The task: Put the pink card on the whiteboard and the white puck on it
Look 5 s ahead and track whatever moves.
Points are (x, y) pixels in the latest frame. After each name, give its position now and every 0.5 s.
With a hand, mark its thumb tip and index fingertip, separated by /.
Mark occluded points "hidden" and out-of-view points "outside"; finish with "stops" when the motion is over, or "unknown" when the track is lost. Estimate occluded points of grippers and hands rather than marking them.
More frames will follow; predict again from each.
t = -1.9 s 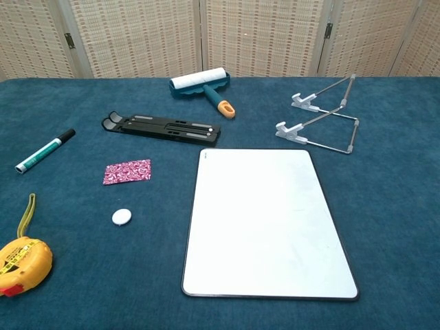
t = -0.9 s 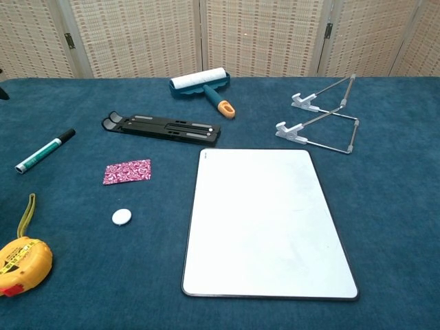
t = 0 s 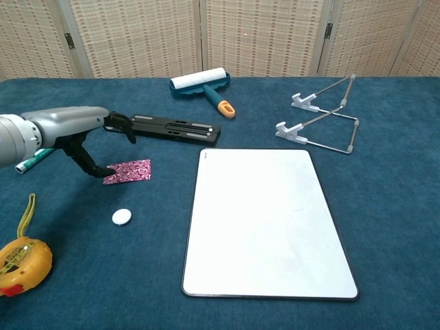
pink patterned card: (127, 172) (127, 172) (127, 172) (127, 172) (128, 173) (152, 169) (206, 180) (239, 192) (245, 199) stops
silver and black robot hand: (113, 171)/(133, 141) (119, 180)/(137, 152) (120, 184)/(137, 157) (120, 186)/(135, 159) (121, 186)/(135, 160) (141, 183)/(161, 155) (193, 195)/(217, 165) (226, 204)/(249, 173) (231, 200)/(257, 157) (175, 190)/(196, 164) (119, 210)/(142, 185)

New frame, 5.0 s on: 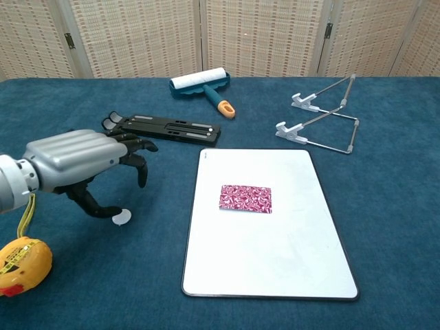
white round puck: (122, 217) (122, 217) (121, 217) (121, 211) (147, 194) (197, 185) (234, 190) (245, 193) (246, 195) stops
silver and black robot hand: (119, 210)/(142, 185) (113, 225)/(133, 203) (116, 226)/(130, 208) (116, 222)/(129, 204) (143, 205)/(156, 187) (193, 195)/(205, 177) (231, 201)/(241, 183) (242, 202)/(252, 185) (243, 197)/(261, 163) (187, 158)/(207, 115) outside

